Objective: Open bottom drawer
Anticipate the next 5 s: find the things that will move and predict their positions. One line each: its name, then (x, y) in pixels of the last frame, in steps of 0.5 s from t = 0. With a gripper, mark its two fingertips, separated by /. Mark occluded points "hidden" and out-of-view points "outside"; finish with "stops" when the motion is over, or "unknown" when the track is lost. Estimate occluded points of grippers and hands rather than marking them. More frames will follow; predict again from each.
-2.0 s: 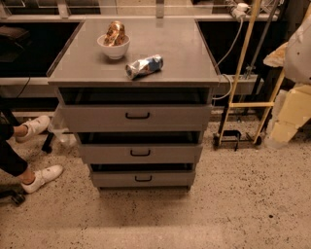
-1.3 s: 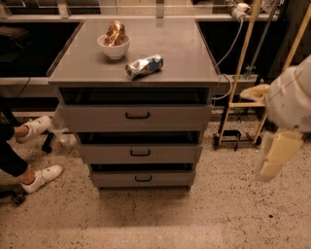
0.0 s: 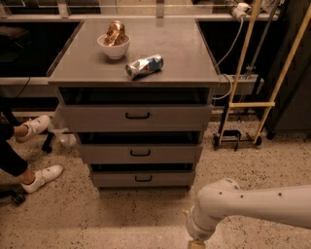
robot gripper with yellow fingers: (184, 212)/(192, 247) (178, 219)/(178, 247) (172, 220)/(168, 247) (167, 218)/(164, 247) (167, 219)/(164, 247) (172, 212)/(162, 247) (177, 193)/(161, 231) (180, 181)/(162, 217) (181, 177)/(163, 212) (179, 171)/(162, 205) (177, 165)/(160, 198)

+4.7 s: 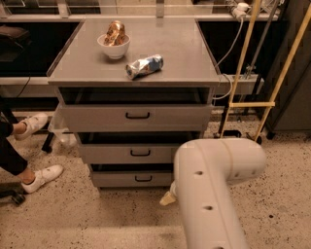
robot gripper with yellow fingers: (179, 170)/(161, 203) (177, 166)/(160, 199) (175, 166)/(158, 199) (169, 167)/(152, 199) (169, 164)/(152, 196) (168, 167)/(152, 198) (169, 168)/(153, 200) (168, 168)/(153, 198) (168, 168)/(155, 191) (168, 168)/(157, 185) (168, 168)/(158, 183)

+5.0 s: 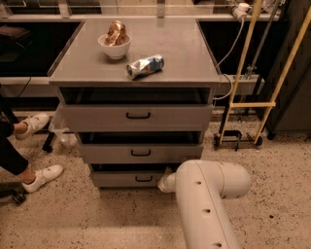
gray drawer with black handle: (143, 173) (144, 175) (143, 176) (143, 177) (142, 178) (142, 179) (143, 180) (143, 180) stops
robot gripper with yellow fingers: (168, 168)/(158, 183) (168, 170)/(159, 185) (168, 171)/(159, 186) (167, 172)/(159, 185) (165, 174)/(159, 184) (164, 175)/(159, 185) (164, 177)/(160, 187) (164, 177)/(160, 187) (165, 178)/(160, 188) (164, 181)/(160, 190) (164, 183)/(161, 192)

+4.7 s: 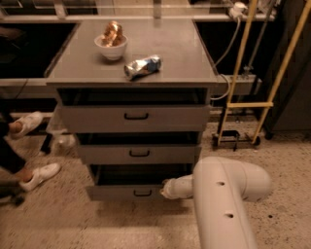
gray drawer with black handle: (142, 182) (143, 183) (143, 183) (143, 184) (143, 185) (143, 186) (143, 187) (143, 187) (143, 188) (142, 189) (143, 191)
robot gripper with yellow fingers: (164, 182)/(160, 191) (164, 183)/(161, 192) (165, 184)/(161, 193) (164, 186)/(161, 195) (164, 188)/(162, 196) (164, 189)/(162, 197) (164, 191)/(162, 199) (164, 193)/(162, 201) (164, 194)/(162, 202) (164, 195)/(162, 204) (165, 199)/(163, 208)

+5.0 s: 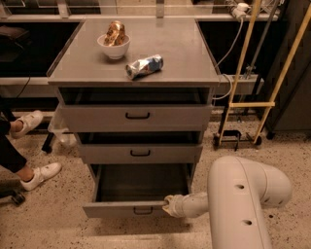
gray drawer with black handle: (143, 191) (143, 191) (143, 191) (143, 192) (142, 193) (142, 194) (142, 195) (142, 196) stops
robot gripper with yellow fingers: (165, 199)/(163, 208) (165, 200)/(163, 208) (165, 201)/(163, 210) (164, 202)/(163, 211) (164, 203)/(162, 212) (165, 205)/(163, 214) (166, 207)/(164, 216) (166, 208)/(165, 217) (166, 209)/(165, 218) (167, 211)/(165, 220) (168, 213)/(165, 222)

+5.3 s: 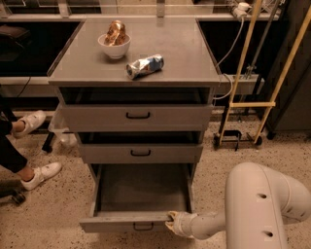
robot gripper with yellow fingers: (168, 214)/(166, 223) (168, 214)/(166, 223) (169, 214)/(166, 223) (169, 214)/(166, 224) (170, 214)/(167, 224) (169, 214)/(166, 224) (170, 214)/(166, 224) (173, 210)/(165, 234) (178, 201)/(166, 236) (185, 196)/(169, 239) (196, 199)/(175, 246)

